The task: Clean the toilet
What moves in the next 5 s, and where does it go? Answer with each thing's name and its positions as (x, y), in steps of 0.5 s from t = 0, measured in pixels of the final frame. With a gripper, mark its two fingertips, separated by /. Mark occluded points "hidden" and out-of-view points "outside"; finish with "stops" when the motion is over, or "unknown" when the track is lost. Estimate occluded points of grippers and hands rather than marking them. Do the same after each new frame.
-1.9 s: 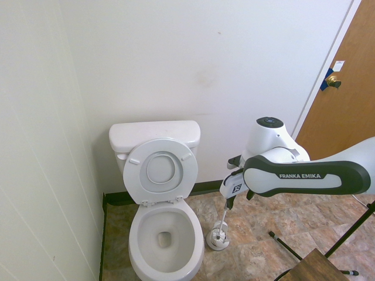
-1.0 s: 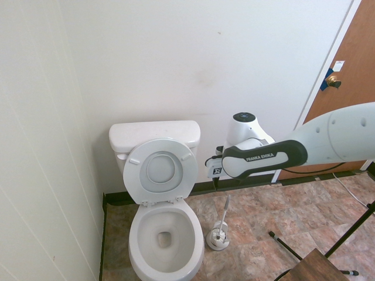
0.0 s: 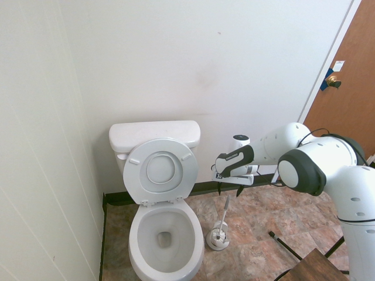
white toilet brush: (222, 221) (222, 221) (222, 221) (222, 221) (222, 221) (222, 221) (221, 221) (221, 222) (225, 212) (225, 197) (211, 189)
robot gripper: (220, 195)/(237, 197) (220, 203)/(236, 205) (219, 203)/(234, 206) (218, 204)/(232, 206) (221, 205)/(231, 206) (223, 206)/(228, 206) (224, 206)/(227, 207) (224, 210)/(227, 211) (229, 200)/(233, 201) (232, 186)/(236, 186) (220, 176)/(224, 175)

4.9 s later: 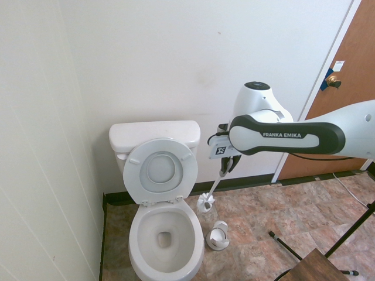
white toilet brush: (215, 186) (188, 206) (169, 216) (157, 221) (155, 229) (166, 231) (179, 224) (171, 219) (171, 220) (171, 222) (199, 190)
robot gripper: (224, 173)/(229, 173) (192, 194)/(196, 193) (170, 206)/(174, 205) (154, 213)/(159, 212) (151, 222)/(156, 220) (165, 228)/(170, 226) (182, 225)/(187, 223) (171, 216)/(175, 214) (172, 216)/(176, 214) (172, 215)/(177, 214) (206, 184)/(212, 182)

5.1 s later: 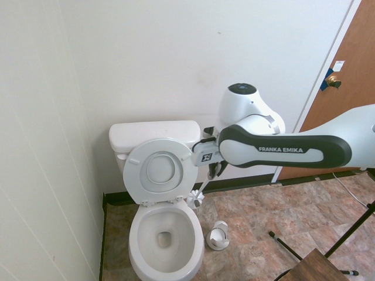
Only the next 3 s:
white toilet brush: (203, 185) (229, 194) (228, 206) (226, 218) (224, 221) stops
robot gripper: (212, 179)/(217, 176) (234, 185)/(239, 184) (232, 195)/(237, 195) (228, 206)/(232, 206) (226, 209)/(230, 209) (225, 210)/(229, 210) (224, 211)/(228, 211)

